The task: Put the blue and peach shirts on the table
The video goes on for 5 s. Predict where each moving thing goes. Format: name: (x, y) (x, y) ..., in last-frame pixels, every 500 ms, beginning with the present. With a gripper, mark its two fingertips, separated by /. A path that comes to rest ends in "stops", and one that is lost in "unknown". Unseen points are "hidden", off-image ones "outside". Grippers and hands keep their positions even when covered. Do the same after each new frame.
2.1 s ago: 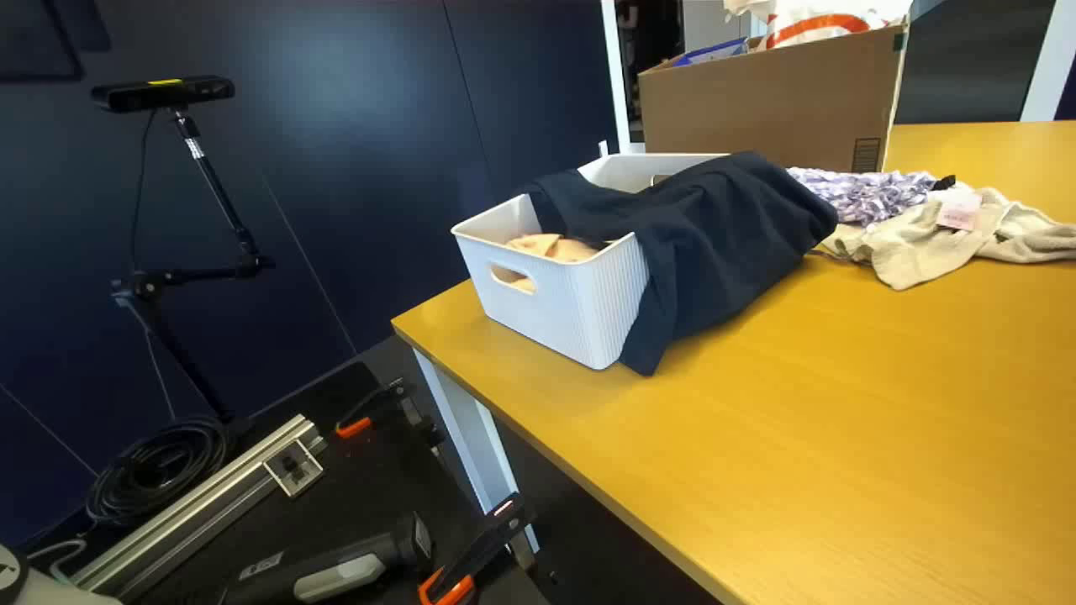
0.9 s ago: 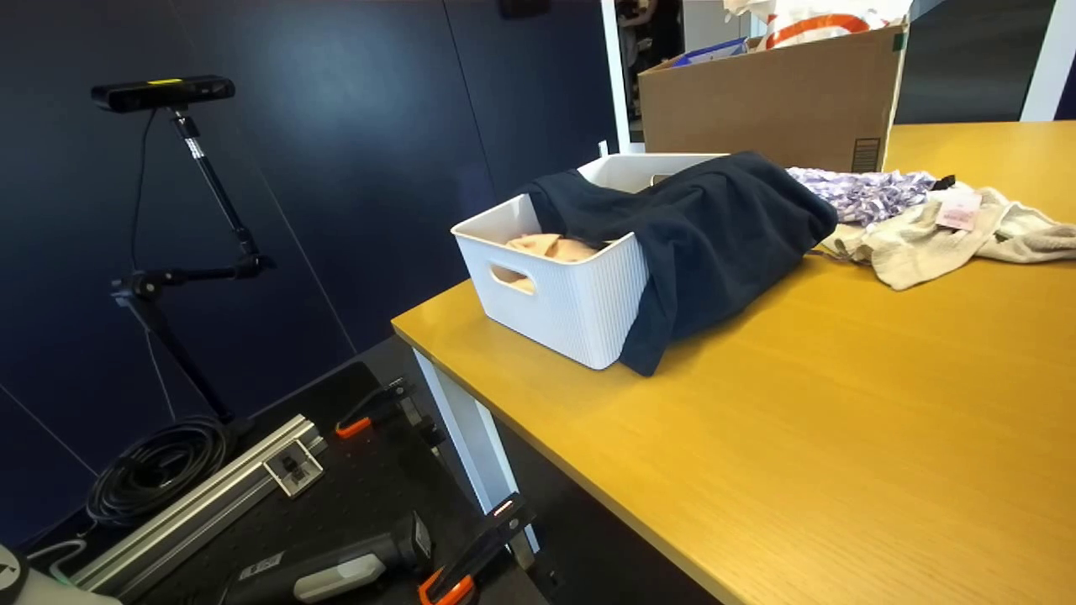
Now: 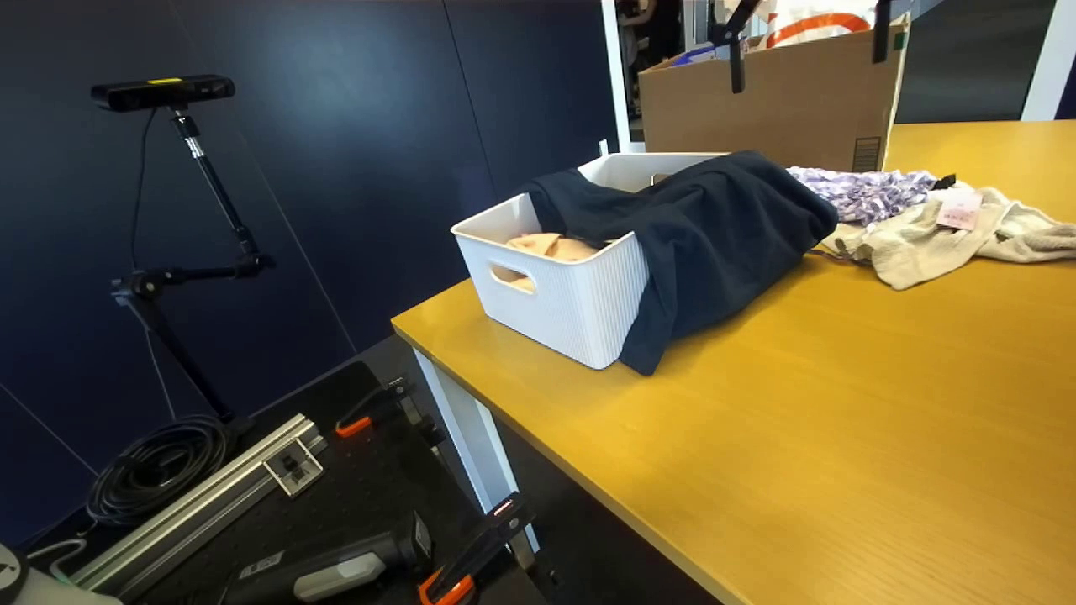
dark blue shirt: (696, 240) (696, 240) (696, 240) (696, 240) (696, 240) (695, 241) (695, 241) (698, 229) (703, 193) (775, 146) (921, 222)
gripper: (874, 66)/(747, 93) (750, 86)/(663, 101) (727, 101)/(644, 112) (661, 139)/(595, 146) (660, 181)/(609, 195) (692, 198)/(652, 224) (693, 202)/(675, 216) (696, 180)/(695, 180) (710, 82)/(708, 83) outside outside

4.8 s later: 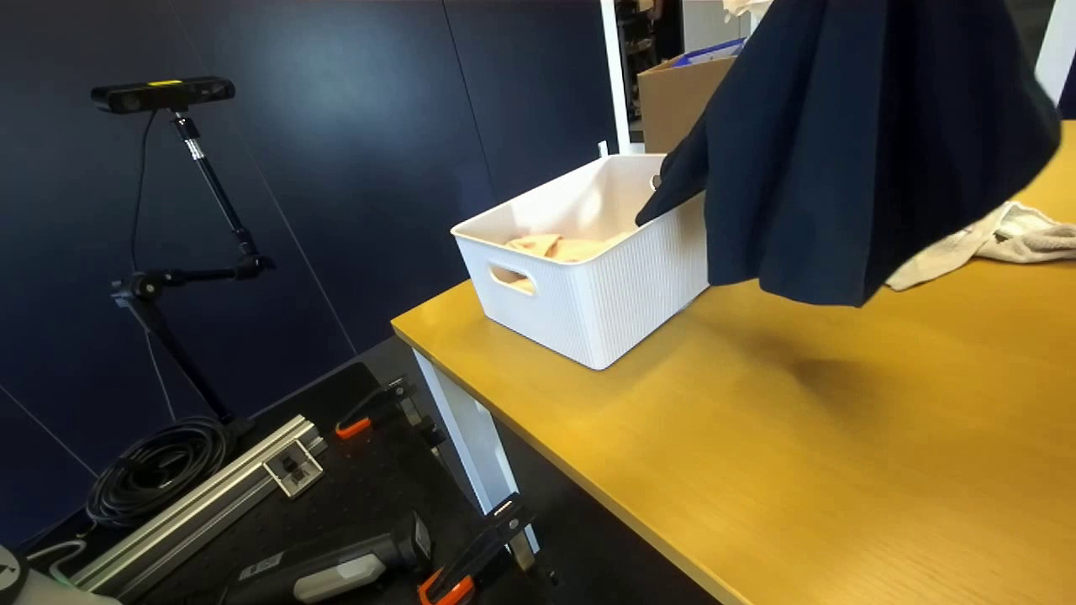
dark blue shirt: (857, 143) (1002, 338) (957, 469) (951, 481) (943, 479) (935, 478) stops
gripper: outside outside outside (1043, 282)/(1025, 284) (1037, 70)/(929, 112) outside/(751, 0) (708, 69)/(642, 88) (610, 115)/(555, 120) (589, 150)/(537, 152) (556, 181)/(506, 181) (534, 216)/(480, 217)

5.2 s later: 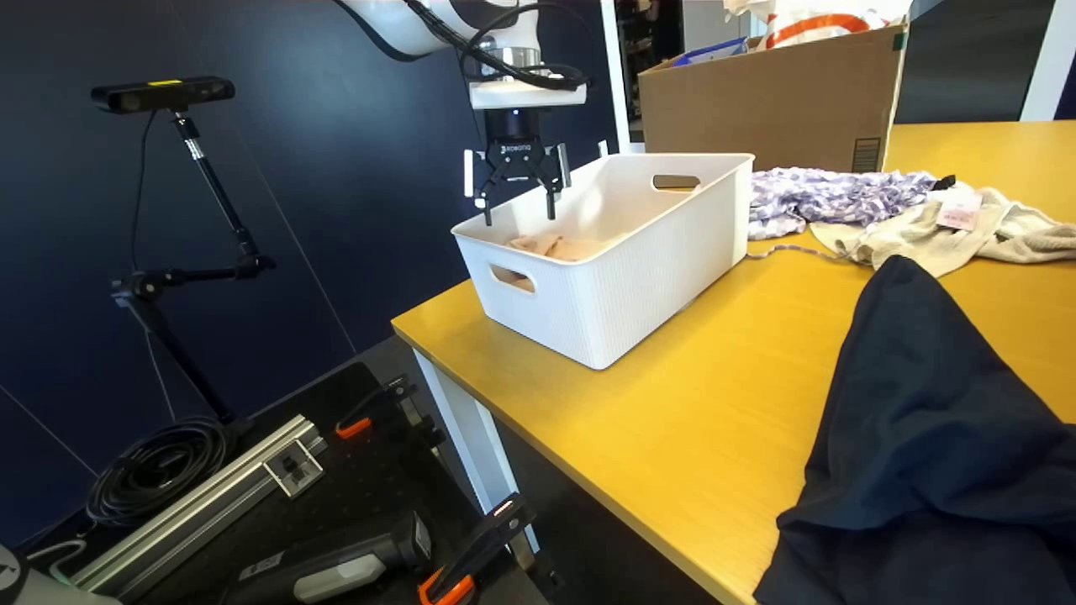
peach shirt: (558, 261) (558, 261) (559, 266) (560, 265) (562, 253) (560, 197) (533, 148) (596, 181) (824, 325) (790, 435) (772, 452)
gripper: (550, 215)/(493, 221) (607, 222)/(552, 240) (597, 251)/(551, 268) (581, 259)/(563, 266) (572, 231)/(566, 234) (554, 134)/(548, 137) (510, 65)/(503, 71) (558, 34)/(546, 44) (814, 185)/(790, 195) (738, 305)/(726, 307) (792, 360)/(758, 364)

